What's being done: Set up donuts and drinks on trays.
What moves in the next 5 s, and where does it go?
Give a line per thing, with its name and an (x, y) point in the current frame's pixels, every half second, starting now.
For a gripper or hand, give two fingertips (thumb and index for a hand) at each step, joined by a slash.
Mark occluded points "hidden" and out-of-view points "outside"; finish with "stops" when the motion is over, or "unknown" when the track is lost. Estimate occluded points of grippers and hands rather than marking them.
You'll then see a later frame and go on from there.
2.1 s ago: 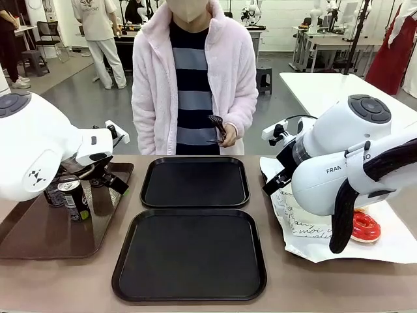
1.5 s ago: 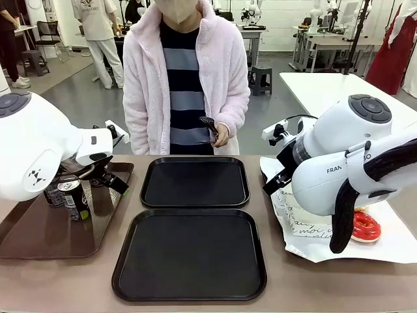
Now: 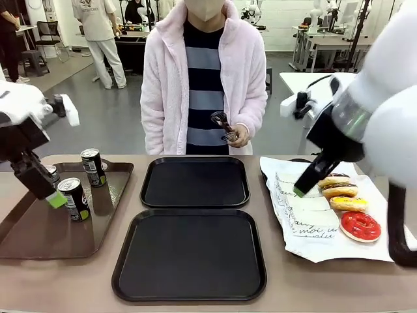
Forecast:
chocolate donut with sprinkles: (333, 181) (333, 181) (333, 181) (333, 181) (333, 181) (332, 181) (330, 171) (327, 147) (311, 137) (294, 130) (257, 132)
white paper box with script: (295, 183) (295, 183) (295, 183) (295, 183) (295, 183) (295, 183) (295, 183) (295, 183) (292, 180) (263, 166) (190, 165)
metal tongs: (224, 127) (223, 128) (225, 128) (240, 130) (279, 140) (326, 154) (338, 155) (321, 142) (302, 138) (289, 135) (266, 133)
hand on the left: outside outside outside outside outside outside outside (194, 137)/(192, 143) (268, 157)/(272, 164) (248, 154)/(247, 163) (181, 153)/(176, 164)
hand on the right: (231, 140)/(228, 144) (231, 139)/(228, 144) (233, 140)/(230, 145) (248, 135)/(248, 144) (283, 137)/(288, 148) (325, 146)/(336, 154) (334, 147)/(345, 152) (315, 140)/(323, 141) (296, 138)/(300, 143) (285, 134)/(287, 143) (269, 134)/(268, 145)
robot's left gripper: (59, 203)/(48, 180) (32, 161)/(36, 168) outside/(10, 145) outside outside outside outside outside outside (4, 128)/outside (39, 165)/(7, 155)
robot's right gripper: (324, 169)/(300, 192) (376, 162)/(362, 153) (406, 155)/(414, 126) outside outside outside stops

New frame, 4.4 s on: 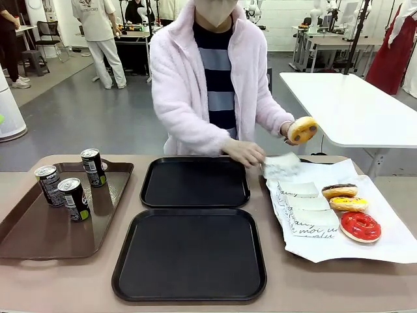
black soda can: (74, 200) (74, 200) (74, 200) (74, 200) (74, 200) (74, 200) (74, 200) (74, 200) (74, 199) (70, 187) (66, 172)
chocolate donut with sprinkles: (302, 130) (262, 130) (238, 137) (214, 144) (190, 151) (204, 165) (218, 180) (223, 185) stops
white paper box with script: (281, 166) (190, 166) (190, 164) (191, 162) (192, 160) (206, 173) (220, 186) (225, 191) stops
metal tongs: (295, 135) (268, 134) (254, 133) (239, 132) (225, 130) (230, 130) (236, 130) (228, 132) (217, 135) (225, 135) (280, 136)
hand on the left: (265, 155)/(265, 162) (181, 154)/(176, 165) (180, 150)/(177, 162) (179, 147)/(179, 158) (179, 143)/(180, 155) (174, 144)/(174, 154) (169, 145)/(168, 154) (156, 143)/(155, 151) (145, 141)/(145, 148) (150, 139)/(151, 147) (161, 136)/(162, 144)
hand on the right: (288, 134)/(291, 143) (272, 134)/(270, 145) (260, 133)/(260, 143) (248, 131)/(249, 142) (236, 130)/(238, 141) (238, 130)/(241, 142) (240, 131)/(243, 143) (231, 132)/(234, 145) (220, 134)/(222, 147) (229, 134)/(233, 147) (281, 135)/(290, 145)
robot's left gripper: outside (28, 158)/outside (64, 173)/(33, 165) (60, 173)/(30, 165) (72, 176)/(41, 168) (84, 185)/(53, 179) (87, 186)/(56, 184) (86, 197)/(63, 196) (84, 198)/(65, 196) (83, 183)/(63, 181) (79, 171)/(58, 168)

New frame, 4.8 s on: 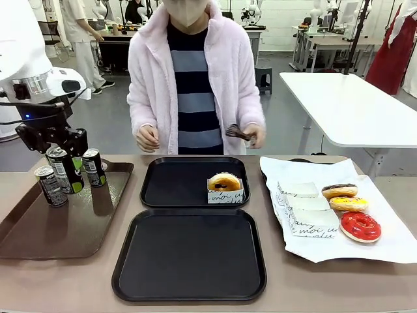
black soda can: (65, 170) (68, 177) (102, 166) (140, 162) (127, 179) (111, 188) (99, 195) (87, 201) (126, 177) (130, 171) (116, 171)
chocolate glazed donut: (339, 192) (339, 192) (339, 192) (336, 173) (320, 153) (295, 140) (269, 129) (243, 117) (196, 127) (193, 129) (202, 163)
white paper box with script: (298, 194) (298, 194) (298, 194) (298, 194) (298, 194) (267, 181) (227, 165) (188, 149) (193, 144) (195, 141) (205, 171)
metal tongs: (241, 134) (338, 139) (348, 165) (343, 156) (320, 144) (299, 136) (279, 129) (259, 123) (225, 121) (234, 112) (248, 111)
hand on the left: (157, 137)/(158, 145) (167, 136)/(167, 143) (167, 135)/(167, 143) (205, 134)/(207, 139) (266, 163)/(269, 173) (250, 160)/(252, 171) (213, 147)/(213, 159) (176, 134)/(175, 146) (180, 129)/(180, 140) (180, 129)/(182, 139) (189, 157)/(190, 169)
hand on the right: (245, 133)/(251, 146) (335, 138)/(350, 143) (343, 156)/(356, 161) (336, 149)/(347, 153) (315, 140)/(324, 143) (297, 134)/(304, 139) (280, 128)/(284, 137) (264, 121)/(265, 134) (240, 116)/(237, 125) (244, 115)/(242, 126) (251, 116)/(249, 129)
robot's left gripper: (78, 167)/(57, 164) (80, 174)/(60, 171) (108, 166)/(89, 163) (152, 159)/(135, 157) (143, 176)/(126, 172) (93, 202)/(76, 195) (94, 201)/(77, 194) (96, 200)/(79, 193) (135, 176)/(118, 171) (152, 165)/(137, 162) (143, 168)/(128, 164)

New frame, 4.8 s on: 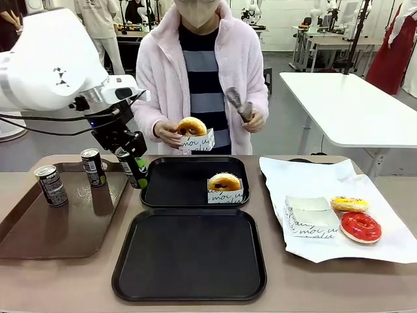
black soda can: (132, 168) (93, 177) (70, 182) (72, 182) (113, 171) (145, 168) (155, 175) stops
chocolate glazed donut: (192, 130) (218, 211) (229, 253) (230, 260) stops
yellow glazed donut: (349, 204) (349, 204) (349, 204) (349, 204) (349, 204) (349, 204) (349, 204) (349, 204) (348, 204) (346, 201) (345, 179)
white paper box with script: (196, 140) (218, 219) (229, 259) (229, 264) stops
metal tongs: (240, 107) (259, 117) (267, 121) (255, 121) (240, 120) (235, 122) (250, 130) (315, 153) (356, 171) (356, 180) (344, 161)
hand on the left: (180, 128)/(182, 138) (203, 199)/(202, 216) (212, 229)/(205, 246) (184, 167)/(181, 177) (158, 121)/(159, 128) outside outside outside (177, 119)/(176, 126) (178, 115)/(178, 124) (173, 115)/(174, 123)
hand on the right: (246, 114)/(245, 127) (257, 118)/(254, 132) (261, 122)/(258, 135) (252, 125)/(249, 137) (239, 126)/(235, 137) (236, 127)/(233, 138) (250, 131)/(250, 142) (310, 146)/(323, 155) (348, 160)/(368, 167) (352, 168)/(369, 175) (339, 155)/(351, 160)
robot's left gripper: (142, 165)/(127, 162) (127, 176)/(111, 170) (69, 179)/(50, 168) (80, 184)/(62, 174) (126, 172)/(110, 165) (158, 162)/(144, 158) (164, 175)/(150, 170) (167, 173)/(149, 167) (161, 170)/(138, 161) (155, 175)/(131, 163) (147, 169)/(122, 159)

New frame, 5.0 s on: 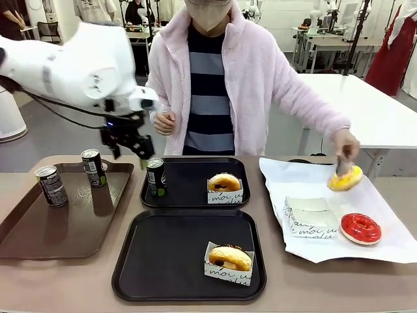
black soda can: (51, 186) (51, 186) (51, 186) (51, 186) (51, 186) (51, 186) (51, 186) (51, 186) (51, 185) (50, 185) (44, 180)
yellow glazed donut: (345, 179) (312, 156) (298, 145) (298, 141) (298, 136) (264, 134) (229, 131) (194, 128) (205, 141) (215, 154) (223, 164)
white paper box with script: (308, 209) (308, 209) (303, 199) (296, 182) (289, 165) (257, 156) (225, 148) (194, 139) (204, 150) (214, 161) (222, 170)
metal tongs: (344, 161) (303, 147) (286, 140) (286, 138) (285, 136) (265, 132) (245, 128) (224, 124) (235, 122) (246, 120) (253, 120)
hand on the left: (173, 115)/(174, 123) (196, 122)/(195, 130) (220, 132)/(219, 142) (247, 144)/(246, 158) (273, 156)/(272, 174) (242, 147)/(242, 163) (211, 139)/(211, 153) (180, 130)/(180, 142) (188, 139)/(188, 150) (196, 148)/(196, 158) (194, 150)/(194, 159)
hand on the right: (339, 155)/(351, 160) (299, 143)/(308, 147) (282, 137)/(290, 142) (281, 136)/(288, 141) (280, 134)/(287, 140) (265, 129)/(268, 135) (249, 124)/(250, 131) (234, 119)/(231, 127) (243, 121)/(239, 130) (252, 122)/(248, 133) (256, 125)/(251, 137)
robot's left gripper: (147, 169)/(122, 159) (83, 149)/(53, 144) (59, 152)/(28, 151) (60, 151)/(29, 150) (61, 152)/(29, 152) (61, 163)/(30, 162) (62, 176)/(32, 175) (65, 179)/(35, 178) (65, 182)/(38, 182) (62, 184)/(43, 183) (58, 178)/(39, 178)

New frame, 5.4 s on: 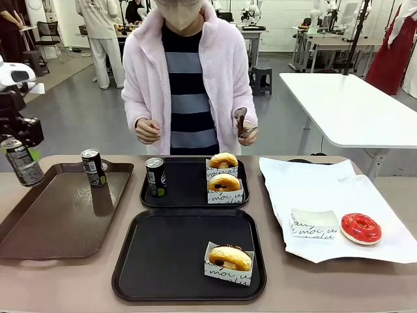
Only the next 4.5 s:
black soda can: (23, 162) (22, 163) (45, 169) (108, 194) (137, 205) (143, 207) (149, 207) (166, 205) (171, 211) (170, 215)
red glazed donut: (361, 229) (361, 229) (361, 229) (361, 229) (361, 229) (358, 223) (341, 191) (308, 136) (309, 131) (308, 128)
white paper box with script: (314, 224) (314, 224) (314, 224) (314, 224) (314, 224) (314, 224) (314, 224) (314, 224) (314, 219) (312, 193)
metal tongs: (244, 123) (238, 122) (259, 132) (328, 163) (362, 194) (359, 196) (334, 170) (292, 132) (292, 129) (291, 128)
hand on the left: (158, 127)/(160, 134) (155, 128)/(156, 134) (160, 129)/(161, 135) (172, 126)/(172, 133) (174, 124)/(174, 131) outside outside (227, 116)/(231, 123) (298, 178)/(305, 193) (297, 175)/(300, 190)
hand on the right: (244, 130)/(240, 141) (239, 128)/(235, 139) (254, 131)/(253, 142) (313, 149)/(322, 159) (347, 177)/(359, 179) (344, 183)/(355, 183) (325, 163)/(333, 165) (287, 131)/(293, 136) (288, 129)/(292, 135) (286, 127)/(291, 134)
robot's left gripper: (36, 159)/(14, 158) (32, 160)/(10, 160) (58, 161)/(38, 160) (120, 194)/(103, 188) (154, 206)/(138, 198) (154, 207)/(138, 199) (158, 208)/(142, 201) (177, 205)/(161, 199) (182, 211)/(166, 205) (182, 216)/(163, 206)

